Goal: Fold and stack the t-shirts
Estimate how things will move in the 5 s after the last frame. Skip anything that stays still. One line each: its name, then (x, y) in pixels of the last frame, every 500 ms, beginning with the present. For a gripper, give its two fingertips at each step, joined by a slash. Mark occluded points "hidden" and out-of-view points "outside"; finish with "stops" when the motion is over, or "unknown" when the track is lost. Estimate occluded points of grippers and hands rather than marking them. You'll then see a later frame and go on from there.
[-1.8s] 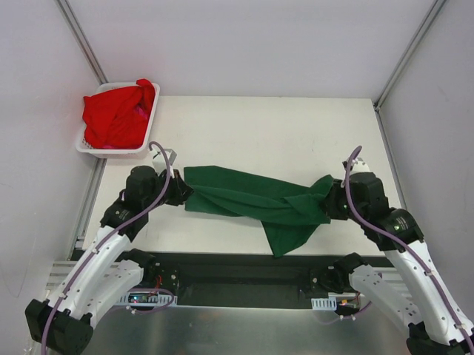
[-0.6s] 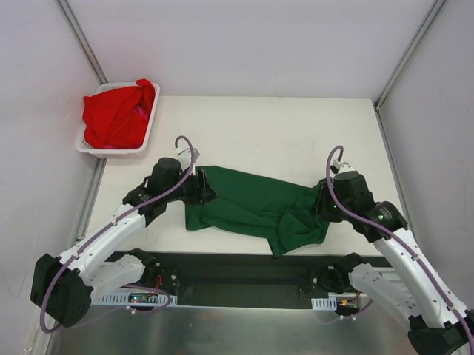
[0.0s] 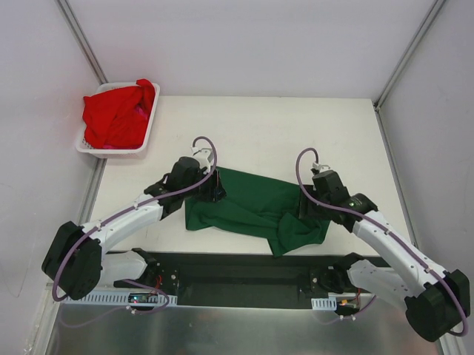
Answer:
robot's right gripper: (298, 212)/(313, 213) (302, 209)/(310, 209) (302, 209)/(312, 209) (306, 214)/(309, 214) (312, 210)/(312, 210) (328, 200)/(328, 200) (329, 224)/(329, 224) (312, 220)/(329, 222) (306, 206)/(322, 208) (312, 204)/(327, 206) (312, 207)/(325, 209)

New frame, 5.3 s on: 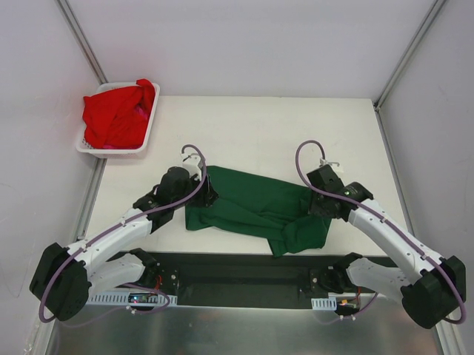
robot's right gripper: (313, 211)/(322, 212) (317, 212)/(317, 212) (311, 198)/(311, 198) (292, 161)/(292, 161) (286, 188)/(286, 188) (288, 220)/(293, 219) (290, 233)/(298, 231) (292, 216)/(301, 214) (289, 213)/(298, 212) (291, 215)/(299, 214) (296, 218)/(297, 218)

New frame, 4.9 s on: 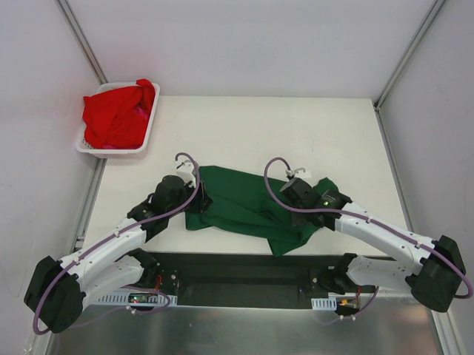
robot's left gripper: (204, 198)/(212, 200) (202, 198)/(212, 200) (201, 198)/(215, 201) (195, 191)/(207, 192) (202, 194)/(212, 195) (209, 197)/(210, 197) (207, 196)/(208, 196) (213, 238)/(213, 238) (209, 249)/(225, 246) (198, 232)/(216, 229) (189, 238)/(206, 235)

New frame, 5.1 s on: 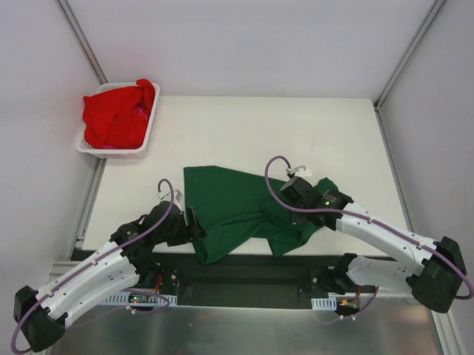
green t-shirt: (254, 210) (254, 210) (254, 210) (254, 210) (254, 210) (254, 210) (254, 210) (255, 209) (259, 207) (263, 203) (269, 193)
robot's left gripper: (189, 237)/(206, 234) (197, 233)/(212, 231) (200, 232)/(215, 230) (200, 234)/(214, 231) (200, 236)/(212, 235) (202, 236)/(210, 234) (207, 233)/(207, 233) (210, 215)/(210, 215) (197, 199)/(197, 199) (184, 192)/(185, 192) (171, 166)/(171, 166)
robot's right gripper: (296, 215)/(296, 215) (296, 215)/(296, 215) (296, 215)/(296, 215) (296, 215)/(296, 215) (296, 215)/(296, 215) (296, 215)/(296, 215) (296, 215)/(296, 215) (299, 210)/(299, 210) (326, 181)/(326, 181) (352, 175)/(352, 175) (373, 150)/(373, 150)

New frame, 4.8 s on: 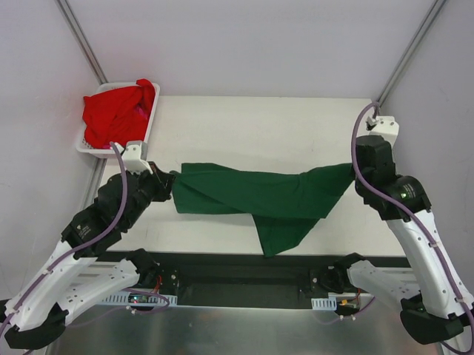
green t-shirt: (266, 197) (277, 186) (269, 185) (264, 192) (265, 197) (265, 178) (265, 160) (272, 182) (271, 203) (255, 203) (255, 195)
robot's left gripper: (173, 174)/(174, 174) (168, 154)/(169, 154) (159, 145)/(160, 145) (114, 146)/(115, 147) (129, 140)/(129, 141) (194, 138)/(195, 139) (175, 104)/(176, 105) (117, 122)/(118, 122) (163, 123)/(164, 124) (197, 127)/(198, 127) (187, 127)/(188, 127)
robot's right gripper: (366, 162)/(366, 162) (373, 132)/(373, 132) (385, 132)/(385, 132) (445, 142)/(445, 142) (403, 123)/(403, 123) (335, 132)/(335, 132) (376, 100)/(376, 100) outside (378, 112)/(378, 112) (330, 114)/(330, 114) (330, 120)/(330, 120)

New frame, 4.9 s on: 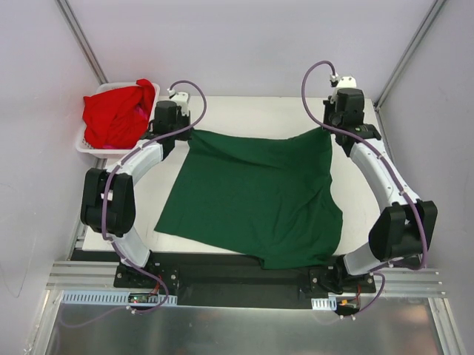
green t-shirt: (256, 196) (252, 190) (253, 182) stops
robot's left gripper: (189, 128)/(190, 128) (184, 113)/(184, 113) (186, 109)/(186, 109) (175, 111)/(193, 112) (173, 108)/(192, 108) (203, 153)/(218, 155) (200, 165)/(215, 166) (203, 161)/(216, 162) (201, 161)/(214, 161) (202, 157)/(214, 158) (201, 153)/(213, 154)
robot's right gripper: (329, 118)/(329, 118) (340, 111)/(340, 111) (335, 105)/(335, 105) (329, 107)/(344, 107) (330, 106)/(349, 109) (304, 153)/(311, 153) (301, 177)/(301, 177) (300, 176)/(300, 176) (304, 168)/(304, 168) (306, 164)/(306, 164) (309, 159)/(309, 159)

